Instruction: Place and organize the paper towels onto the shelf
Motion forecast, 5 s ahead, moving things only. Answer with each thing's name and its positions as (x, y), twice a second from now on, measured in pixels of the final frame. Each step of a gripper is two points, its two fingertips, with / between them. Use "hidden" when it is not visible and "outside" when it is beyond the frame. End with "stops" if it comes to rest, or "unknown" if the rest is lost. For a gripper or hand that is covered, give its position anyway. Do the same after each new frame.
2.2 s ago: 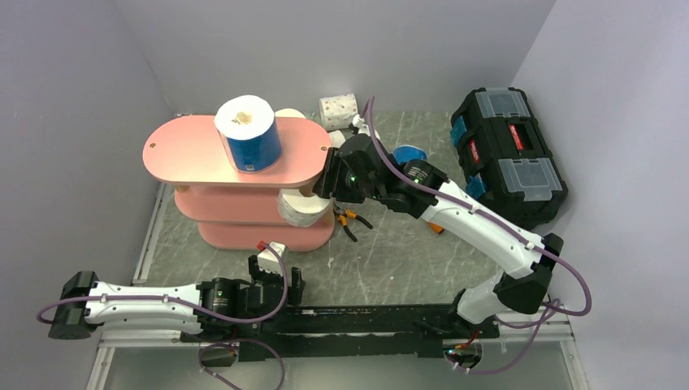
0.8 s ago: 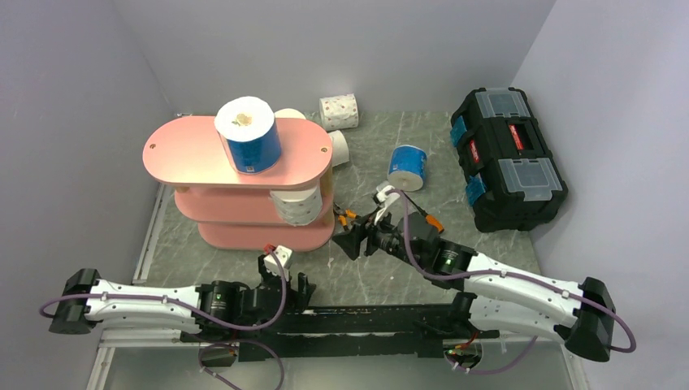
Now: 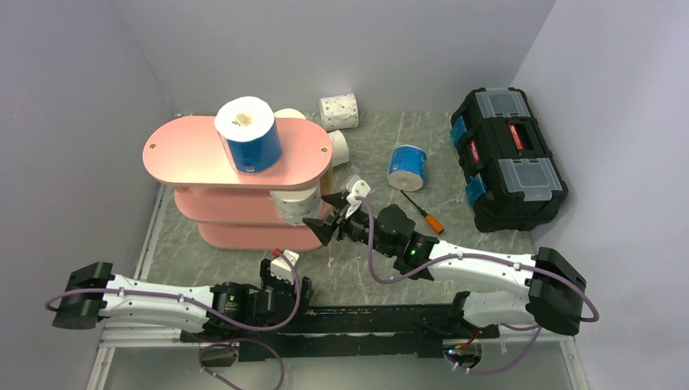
white patterned paper towel roll: (294, 200) (286, 199) (278, 199) (278, 198) (265, 198) (256, 197) stops
robot's left gripper: (286, 277)/(313, 289) (286, 277)/(312, 289) (286, 277)/(312, 289) (286, 277)/(312, 289) (286, 277)/(312, 290) (285, 278)/(312, 290) (286, 278)/(313, 290) (288, 276)/(314, 289) (271, 270)/(305, 279) (266, 256)/(302, 263) (259, 202)/(302, 214)
robot's right gripper: (303, 219)/(320, 198) (291, 216)/(308, 193) (289, 210)/(304, 187) (289, 209)/(303, 185) (279, 211)/(289, 186) (267, 203)/(276, 179) (272, 207)/(281, 184) (296, 207)/(307, 183) (345, 212)/(362, 187) (357, 225)/(375, 203) (359, 224)/(378, 204)

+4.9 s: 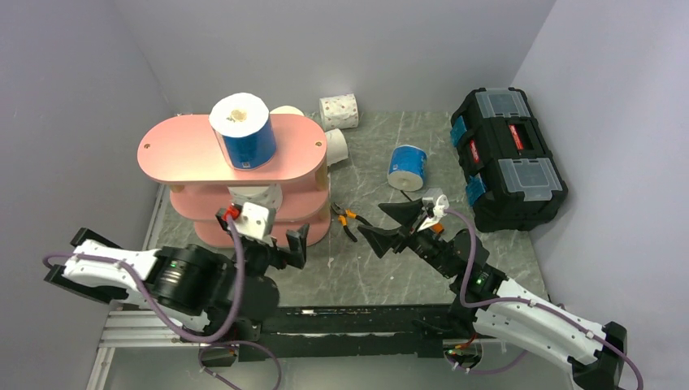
white patterned paper towel roll: (254, 196) (254, 196) (254, 196) (254, 196) (254, 196) (254, 196) (257, 195) (260, 195) (277, 194) (290, 194) (291, 194)
pink three-tier shelf: (238, 179) (238, 179) (238, 179) (238, 179) (238, 179) (238, 179) (240, 178) (243, 178) (259, 177) (274, 177) (276, 177)
blue-wrapped paper towel roll: (243, 130) (243, 130) (243, 130) (243, 130) (243, 130) (243, 130) (245, 128) (250, 129) (269, 128) (285, 128) (287, 129)
orange-and-black pliers: (349, 220) (349, 220) (349, 220) (349, 220) (349, 220) (349, 220) (349, 220) (349, 220) (356, 219) (366, 216) (368, 215)
robot's left gripper: (265, 209)/(307, 222) (198, 168)/(244, 171) (170, 144)/(223, 142) (147, 111)/(206, 113) (103, 144)/(158, 136) (124, 151)/(177, 146) (178, 176)/(223, 182) (199, 189)/(240, 198) (212, 196)/(251, 206) (234, 210)/(270, 221) (261, 215)/(294, 227)
robot's right gripper: (359, 224)/(379, 204) (350, 220)/(373, 204) (331, 199)/(355, 185) (328, 187)/(352, 173) (322, 190)/(344, 174) (307, 176)/(327, 163) (311, 167)/(321, 161) (313, 167)/(323, 161) (331, 165)/(341, 161) (347, 168)/(358, 164) (348, 169)/(368, 162)

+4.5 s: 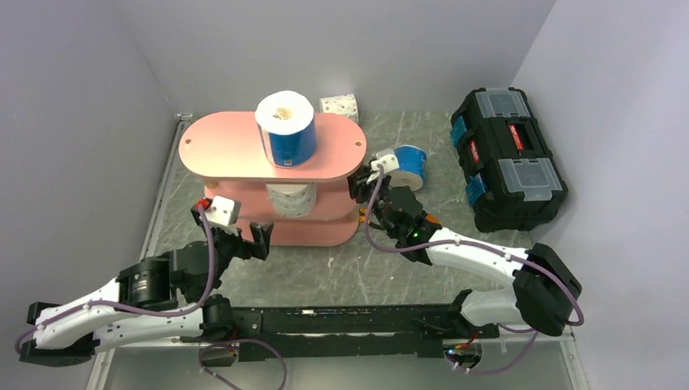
white patterned paper towel roll: (291, 194) (292, 194) (292, 194) (293, 192) (293, 191) (293, 191) (292, 190) (288, 188) (274, 184) stops
robot's left gripper: (237, 211)/(272, 222) (262, 214)/(295, 227) (275, 209)/(308, 221) (278, 203)/(313, 211) (267, 199)/(302, 203) (237, 210)/(271, 209) (209, 233)/(244, 225) (192, 241)/(226, 228) stops
robot's right gripper: (347, 168)/(358, 164) (348, 169)/(368, 162) (343, 173)/(364, 164) (339, 175)/(359, 167) (339, 174)/(359, 166) (351, 189)/(370, 177) (309, 222)/(324, 205) (293, 200)/(311, 185) (275, 194)/(292, 178) (277, 203)/(293, 185) (282, 193)/(300, 178)

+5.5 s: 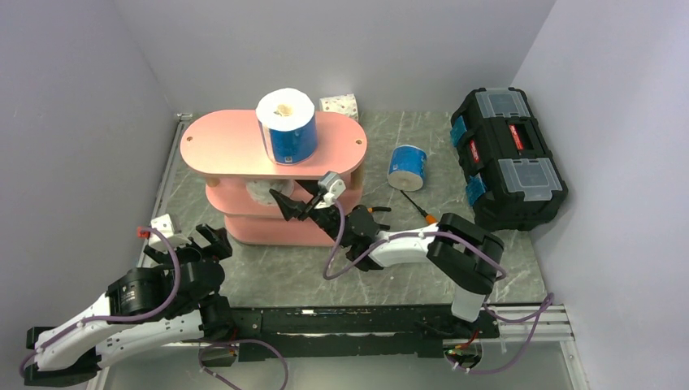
white patterned paper towel roll: (269, 183) (257, 183) (256, 183) (256, 183) (257, 184) (256, 182) (252, 185) (244, 188) (241, 188) stops
robot's left gripper: (190, 240)/(223, 228) (189, 240)/(223, 228) (190, 240)/(223, 228) (190, 240)/(223, 228) (190, 239)/(224, 228) (191, 239)/(224, 228) (191, 239)/(224, 227) (191, 239)/(224, 227) (191, 239)/(224, 227) (192, 239)/(225, 228) (217, 234)/(251, 229)
robot's right gripper: (270, 189)/(287, 173) (258, 204)/(272, 185) (261, 211)/(275, 193) (279, 194)/(294, 183) (299, 172)/(312, 169) (289, 166)/(303, 163) (274, 175)/(288, 171) (265, 184)/(279, 178) (259, 190)/(274, 182) (284, 195)/(303, 185) (338, 220)/(358, 210)

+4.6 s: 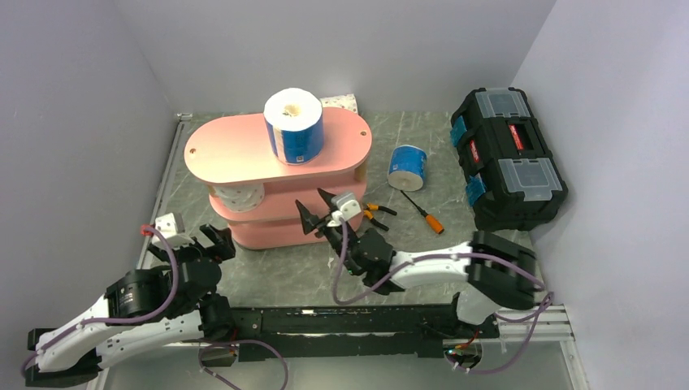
robot's left gripper: (195, 239)/(228, 228) (229, 229)/(264, 228) (282, 233)/(314, 246) (303, 252)/(329, 272) (305, 260)/(329, 279) (301, 260)/(326, 278) (295, 261)/(320, 277) stops
robot's right gripper: (295, 201)/(315, 189) (356, 221)/(377, 214) (408, 205)/(430, 210) (417, 189)/(441, 204) (414, 176)/(425, 200) (411, 170)/(413, 196) (405, 169)/(405, 194) (407, 162)/(406, 185) (405, 165)/(404, 182) (408, 170)/(406, 179) (411, 168)/(414, 176)

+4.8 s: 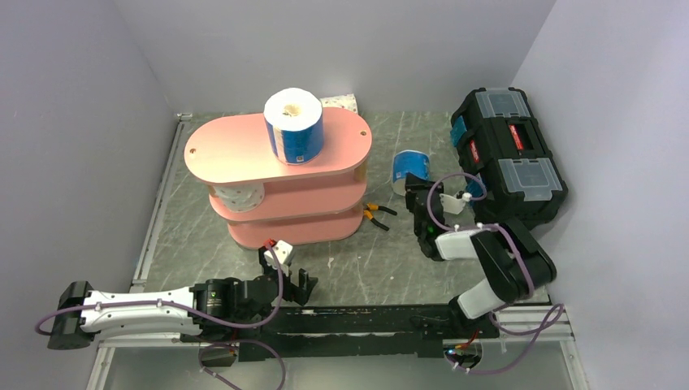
blue-wrapped paper towel roll: (410, 173) (419, 164) (407, 205) (393, 250) (384, 262) (386, 250) (387, 251) (388, 251) (388, 249) (386, 249) (381, 249)
robot's right gripper: (409, 174)/(410, 182) (416, 157)/(423, 164) (409, 195)/(421, 195) (390, 232)/(403, 228) (380, 250)/(411, 237) (372, 268)/(402, 250) (375, 273)/(401, 256) (379, 272)/(404, 255) (382, 268)/(397, 257) (383, 266)/(392, 259) (390, 252)/(401, 250)

